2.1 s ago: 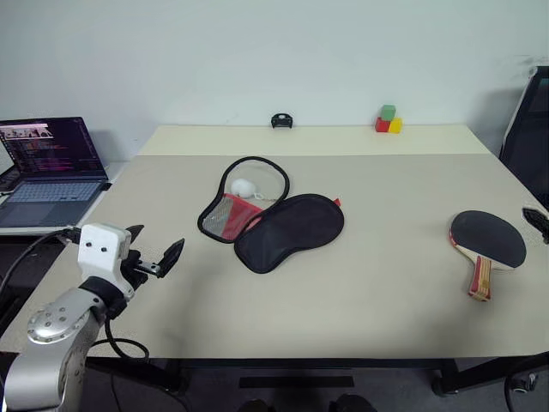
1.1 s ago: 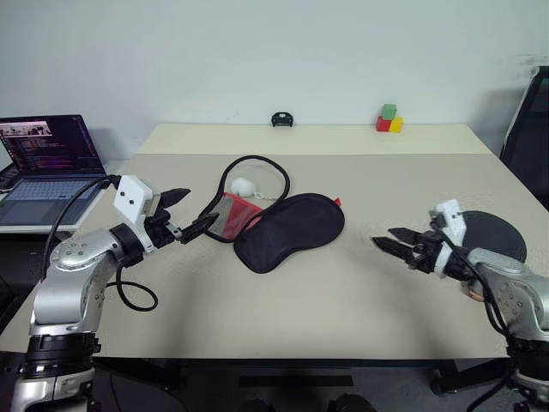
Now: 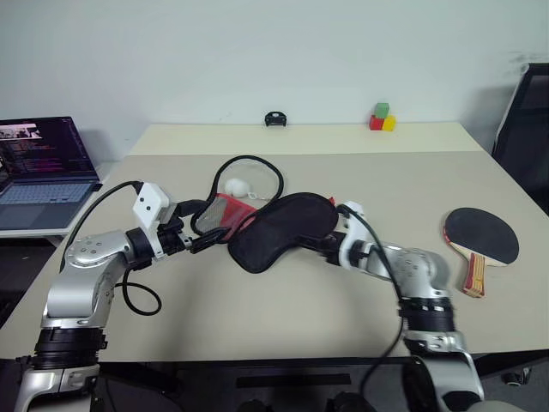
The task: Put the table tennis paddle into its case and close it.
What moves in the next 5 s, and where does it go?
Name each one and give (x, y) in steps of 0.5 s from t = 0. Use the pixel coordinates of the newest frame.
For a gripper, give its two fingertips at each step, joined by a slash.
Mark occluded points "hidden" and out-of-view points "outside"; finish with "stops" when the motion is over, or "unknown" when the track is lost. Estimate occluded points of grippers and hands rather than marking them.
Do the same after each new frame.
black and red paddle case: (263, 215) (264, 213) (267, 212) (284, 218) (311, 229) (317, 221) (319, 217) (319, 221) stops
white plush zipper charm: (237, 188) (237, 186) (238, 186) (249, 189) (267, 195) (270, 195) stops
left gripper: (209, 203)/(232, 227) (210, 200)/(232, 227) (215, 201)/(236, 229) (230, 204)/(252, 233) (249, 209)/(269, 239) (254, 210)/(274, 239) (255, 209)/(275, 238) (255, 207)/(275, 236) (263, 204)/(283, 234) (272, 204)/(289, 236) (277, 203)/(293, 235)
right gripper: (294, 239)/(311, 233) (276, 237)/(293, 235) (284, 242)/(293, 239) (314, 244)/(320, 241) (356, 246)/(359, 242) (367, 235)/(370, 231) (371, 228)/(374, 224) (375, 221)/(378, 217) (408, 220)/(438, 215) (436, 234)/(464, 229) (448, 250)/(470, 244)

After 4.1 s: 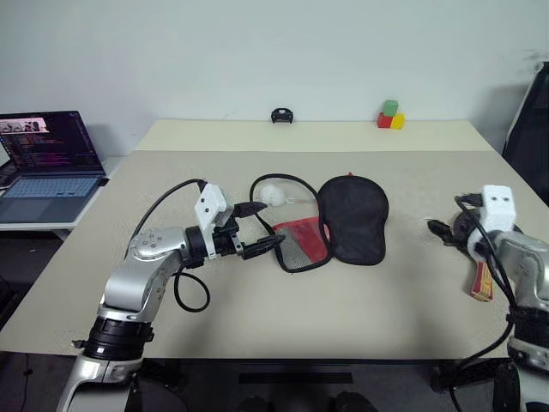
table tennis paddle: (489, 246) (484, 245) (480, 244) (465, 239) (452, 227) (406, 195) (350, 202) (351, 205) (350, 209) stops
left gripper: (268, 205)/(286, 236) (273, 204)/(290, 236) (278, 203)/(294, 235) (275, 203)/(290, 236) (258, 203)/(275, 234) (256, 203)/(274, 234) (256, 203)/(274, 234) (257, 206)/(274, 238) (256, 207)/(274, 238) (254, 209)/(273, 239) (236, 207)/(259, 231)
right gripper: (427, 222)/(459, 216) (439, 237)/(465, 232) (450, 253)/(471, 247) (457, 260)/(470, 256) (443, 249)/(458, 245) (402, 222)/(418, 219) (348, 226)/(363, 222) (349, 229)/(364, 225) (347, 231)/(364, 227) (335, 219)/(367, 214) (346, 210)/(373, 197)

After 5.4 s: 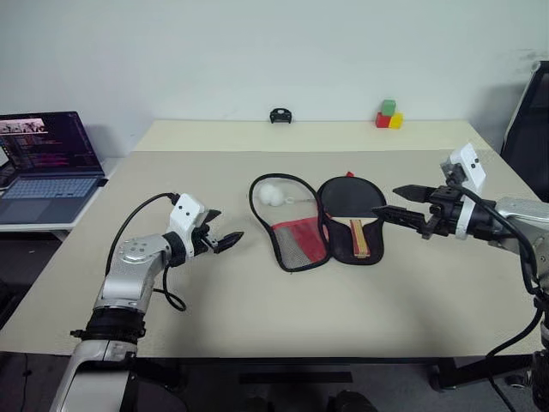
table tennis paddle: (353, 211) (354, 211) (356, 212) (357, 212) (355, 211) (354, 211) (346, 214) (333, 220) (320, 226) (316, 244) (315, 262)
black and red paddle case: (318, 221) (320, 221) (343, 218) (356, 217) (354, 216) (353, 216) (346, 219) (332, 226) (319, 233) (316, 255) (314, 274)
white plush zipper charm: (272, 195) (274, 194) (275, 193) hidden (274, 193) (273, 194) (271, 194) (268, 194) (266, 195) (268, 201) (270, 210)
left gripper: (221, 212)/(244, 232) (246, 215)/(269, 231) (315, 186)/(338, 207) (343, 168)/(365, 192) (297, 182)/(316, 207) (266, 197)/(285, 223) (259, 206)/(277, 231) (252, 226)/(268, 252) (244, 245)/(260, 273) (248, 258)/(259, 289) (251, 266)/(261, 299)
right gripper: (371, 209)/(392, 191) (378, 200)/(401, 182) (394, 199)/(420, 182) (404, 203)/(432, 189) (389, 216)/(416, 208) (370, 222)/(398, 218) (354, 228)/(375, 223) (340, 237)/(352, 232) (326, 245)/(330, 241) (324, 267)/(329, 263) (324, 287)/(329, 283)

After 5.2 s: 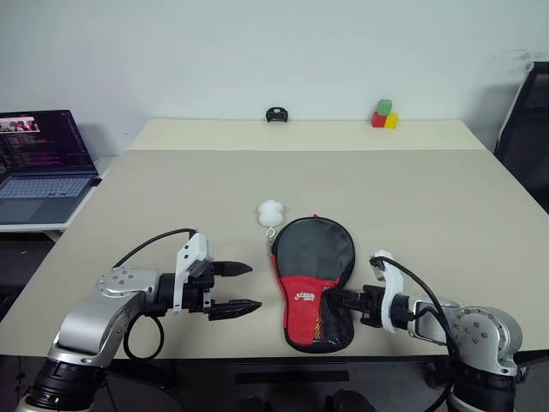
white plush zipper charm: (271, 213) (277, 214) (278, 215) (276, 214) (276, 214) (275, 214) (277, 216) (278, 215) (285, 210) hidden hidden
left gripper: (253, 269)/(262, 303) (253, 269)/(262, 303) (247, 247)/(261, 276) (233, 225)/(254, 247) (241, 208)/(263, 226) (265, 206)/(285, 221) (271, 211)/(287, 223) (272, 212)/(284, 220) (279, 207)/(289, 215) (294, 201)/(302, 208) (312, 198)/(319, 204)
right gripper: (324, 295)/(329, 291) (341, 299)/(355, 295) (343, 275)/(364, 260) (313, 264)/(331, 240) (300, 264)/(319, 242) (297, 263)/(318, 243) (295, 263)/(317, 244) (304, 265)/(326, 247) (306, 267)/(327, 248) (304, 271)/(324, 252) (301, 275)/(321, 257)

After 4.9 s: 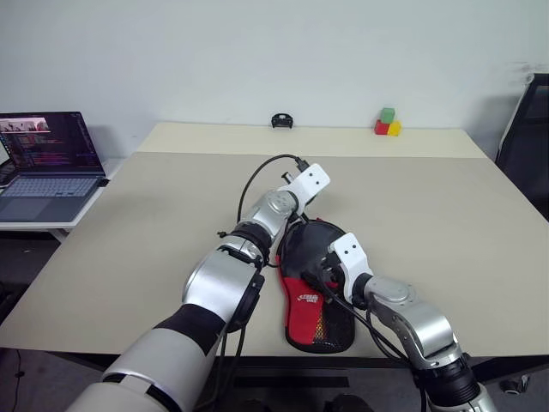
white plush zipper charm: hidden hidden (340, 220) (337, 217) (336, 214) (337, 213) (335, 213) (334, 213) (336, 211) (332, 212) (337, 208)
left gripper: (306, 197)/(314, 203) (333, 206)/(340, 212) (332, 215)/(344, 230) (308, 201)/(323, 225) (290, 200)/(305, 226) (307, 229)/(317, 261) (315, 236)/(328, 265) (315, 246)/(330, 277) (314, 245)/(327, 278) stops
right gripper: (301, 275)/(322, 257) (300, 277)/(320, 259) (298, 278)/(317, 260) (301, 277)/(321, 258) (310, 274)/(330, 253) (334, 257)/(354, 231) (349, 235)/(371, 215) (333, 206)/(356, 191) (314, 209)/(335, 195) (321, 212)/(335, 202) (330, 208)/(338, 202)

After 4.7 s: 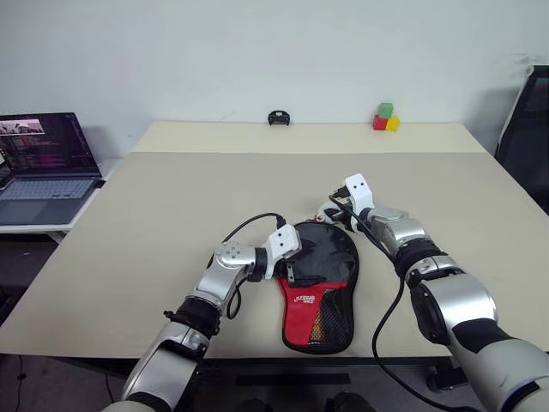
table tennis paddle: (319, 273) (317, 276) (322, 277) (327, 280) (330, 282) (334, 286) (336, 288) stops
black and red paddle case: (318, 286) (317, 287) (321, 289) (325, 292) (329, 294) (332, 298) (333, 300) stops
white plush zipper charm: (331, 212) (341, 206) (374, 241) (391, 286) (397, 336) (389, 356) (378, 370) (378, 367) (379, 365) stops
left gripper: (314, 245)/(326, 278) (315, 247)/(325, 280) (318, 250)/(328, 282) (321, 252)/(331, 284) (325, 255)/(334, 288) (329, 258)/(338, 291) (332, 260)/(341, 293) stops
right gripper: (324, 211)/(333, 204) (335, 206)/(342, 200) (368, 240)/(376, 233) (385, 285)/(393, 276) (389, 337)/(400, 325) (381, 356)/(392, 342) (369, 370)/(382, 353) (365, 371)/(380, 347) (363, 374)/(380, 342) (365, 378)/(379, 343) (368, 380)/(377, 342)

